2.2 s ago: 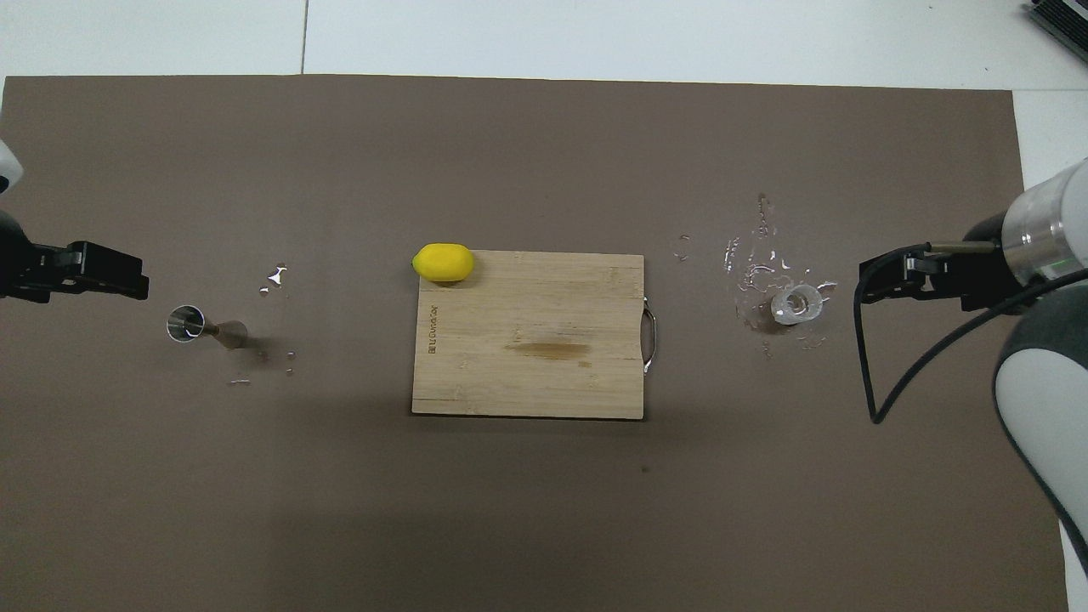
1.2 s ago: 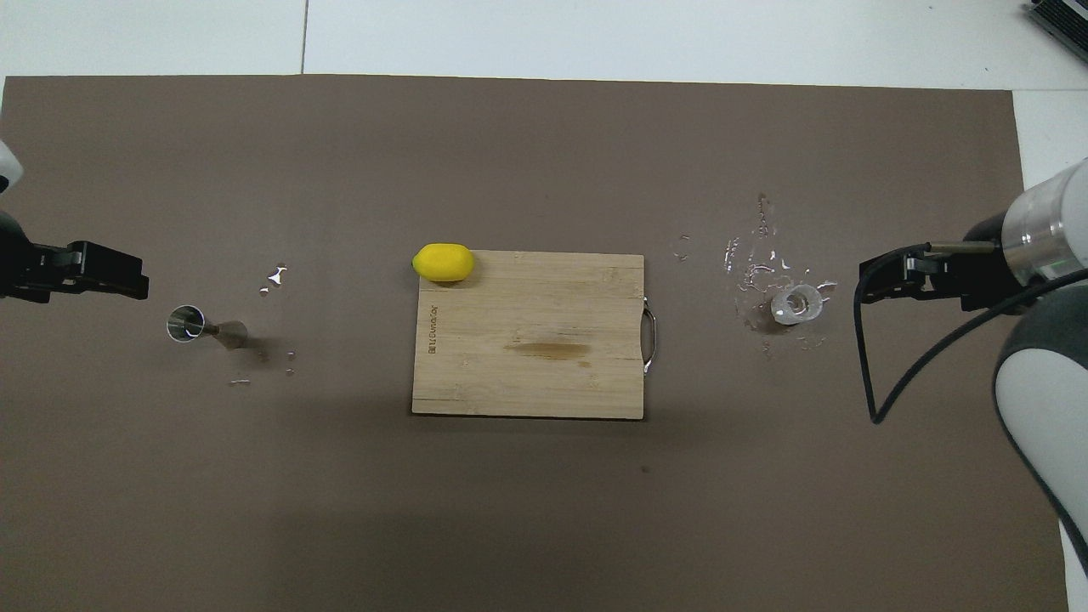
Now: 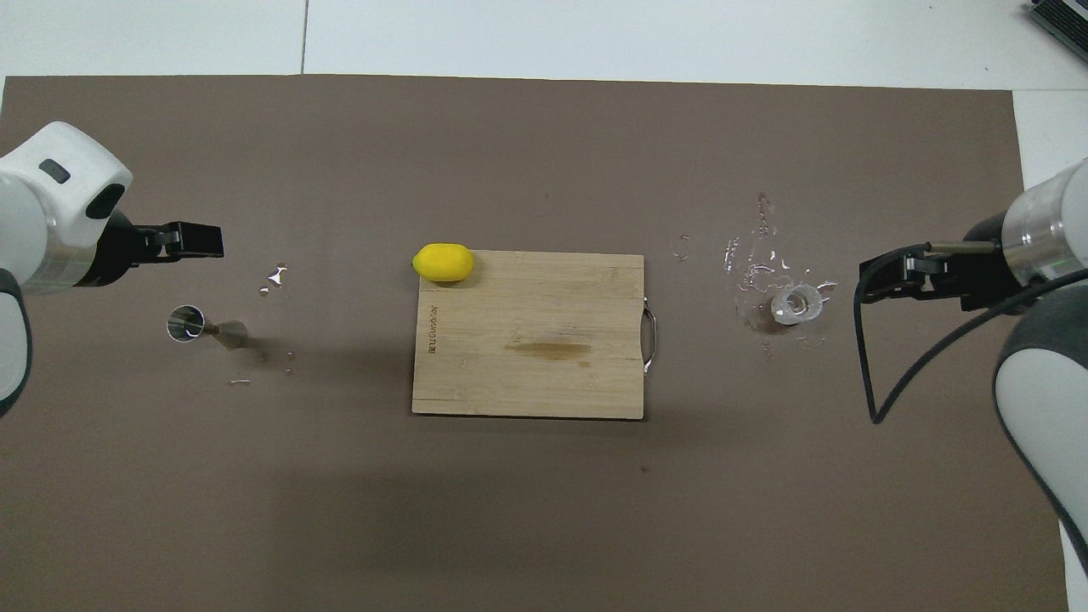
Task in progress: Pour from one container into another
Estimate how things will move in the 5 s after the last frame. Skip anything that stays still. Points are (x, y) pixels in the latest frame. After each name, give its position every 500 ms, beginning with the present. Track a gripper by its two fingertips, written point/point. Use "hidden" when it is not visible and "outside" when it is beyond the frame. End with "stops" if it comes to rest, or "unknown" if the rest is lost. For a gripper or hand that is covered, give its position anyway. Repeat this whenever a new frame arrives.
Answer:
robot's left gripper: (216, 245)/(136, 254) (232, 262)/(155, 271) (280, 285)/(203, 287) (297, 300)/(229, 306) (233, 292)/(186, 291) (200, 288)/(176, 265) (194, 301)/(188, 262) (151, 330)/(158, 279) (183, 326)/(186, 272) (186, 332)/(191, 279) (183, 342)/(193, 286)

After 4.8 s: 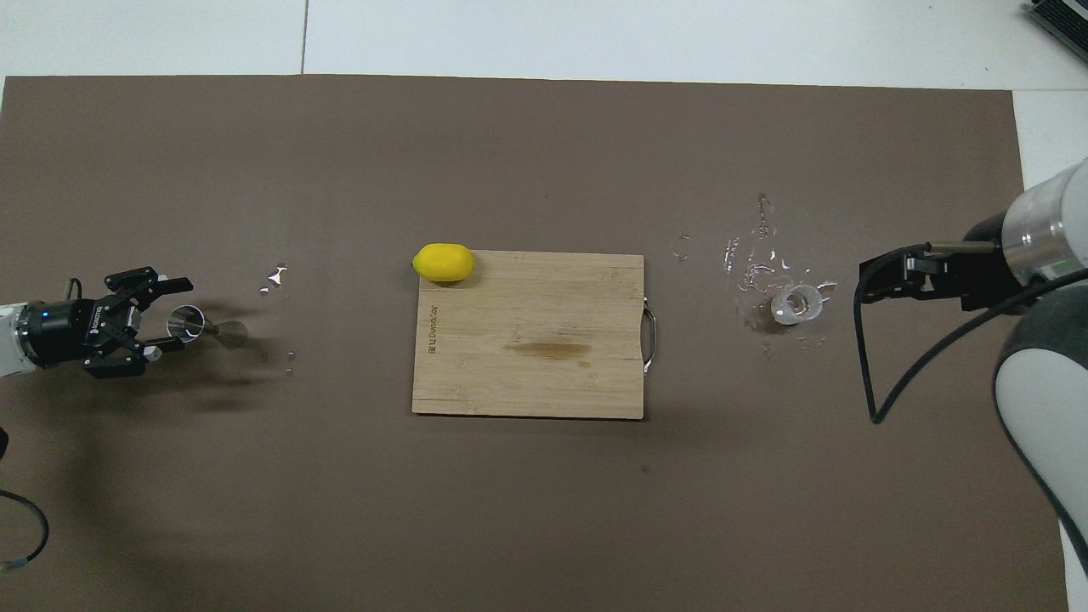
metal jigger: (206, 328) (206, 328) (206, 328) (206, 328) (203, 327) (211, 324) (238, 323) (274, 322) (385, 325) (503, 324) (540, 320)
robot's left gripper: (180, 340)/(189, 285) (189, 345)/(198, 287) (190, 349)/(197, 288) (193, 352)/(198, 292) (207, 336)/(209, 306) (222, 324)/(223, 309) (247, 319)/(250, 305) (293, 314)/(297, 299) (434, 318)/(435, 301) (544, 316)/(541, 300) (590, 321)/(584, 302)
robot's right gripper: (962, 299)/(868, 292) (962, 299)/(868, 292) (962, 299)/(868, 292) (962, 299)/(869, 293) (962, 299)/(868, 292) (962, 299)/(868, 292) (962, 299)/(869, 293) (962, 299)/(868, 292) (962, 299)/(868, 292) (977, 302)/(883, 294) (977, 314)/(893, 273)

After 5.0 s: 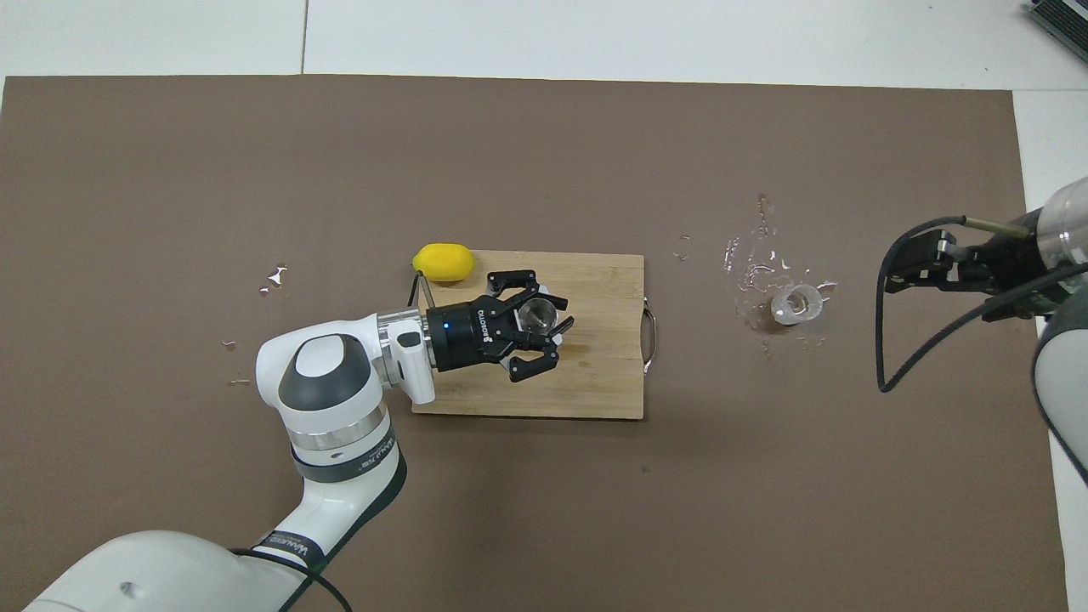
metal jigger: (541, 320) (566, 332) stops
small clear glass: (796, 304) (796, 304) (796, 304) (796, 304) (796, 304) (796, 304) (796, 304) (796, 304) (796, 301) (764, 286) (709, 272)
robot's left gripper: (590, 321)/(584, 303) (607, 334)/(599, 311) (605, 336)/(596, 313) (604, 346)/(586, 296) (608, 337)/(584, 274) (607, 313)/(580, 250) (582, 271)/(542, 214) (579, 239)/(535, 176) (510, 238)/(463, 174) (419, 266)/(382, 197) (363, 291)/(336, 224)
robot's right gripper: (977, 315)/(893, 272) (937, 305)/(893, 232) (899, 304)/(877, 236) (852, 309)/(834, 250) (830, 325)/(812, 269) (808, 334)/(794, 278) (803, 332)/(796, 275) (797, 332)/(794, 278) (792, 318)/(791, 287) (766, 302)/(766, 269) (697, 292)/(696, 257)

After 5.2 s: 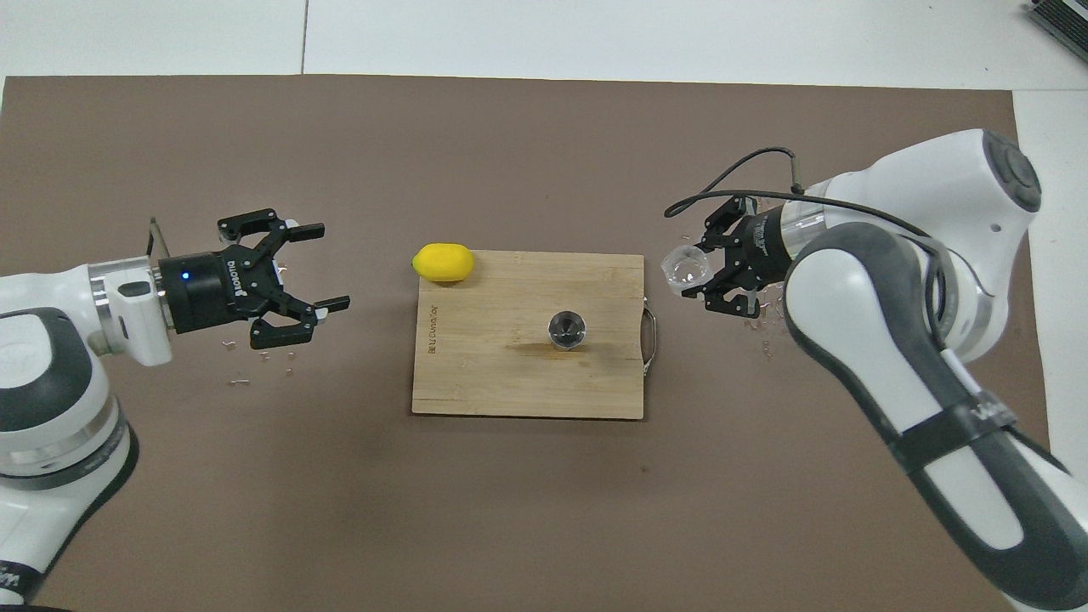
small clear glass: (685, 267) (607, 285) hidden hidden hidden hidden hidden (635, 297) (717, 279) (777, 296) (804, 308)
robot's left gripper: (308, 304)/(287, 241) (174, 334)/(158, 274) (95, 364)/(71, 309) (95, 355)/(44, 335) (78, 351)/(22, 339) (60, 345)/outside (66, 347)/(4, 372) (50, 357)/outside (54, 329)/outside (150, 290)/(60, 305) (128, 303)/(30, 305)
robot's right gripper: (667, 294)/(667, 258) (620, 305)/(618, 268) (608, 315)/(600, 279) (614, 322)/(602, 287) (616, 327)/(601, 293) (613, 332)/(601, 298) (616, 328)/(607, 291) (631, 307)/(626, 271) (713, 298)/(708, 264) (777, 313)/(770, 280) (811, 327)/(802, 297)

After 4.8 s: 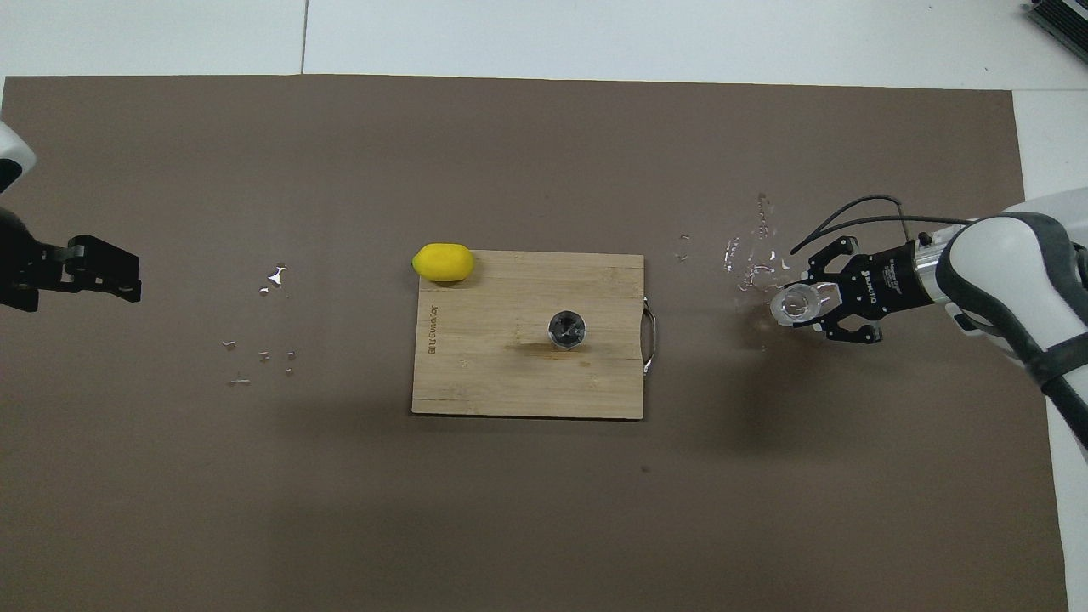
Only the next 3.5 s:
small clear glass: (794, 304) (819, 313) (835, 320) stops
robot's left gripper: (124, 292)/(25, 299) (158, 305)/(62, 302) (160, 299)/(63, 296) (156, 300)/(60, 297) (160, 312)/(65, 309) stops
robot's right gripper: (800, 323)/(792, 292) (829, 333)/(822, 302) (838, 338)/(829, 298) (850, 330)/(837, 272) (816, 334)/(784, 278) (811, 318)/(754, 279) (906, 277)/(825, 254) (959, 283)/(869, 275)

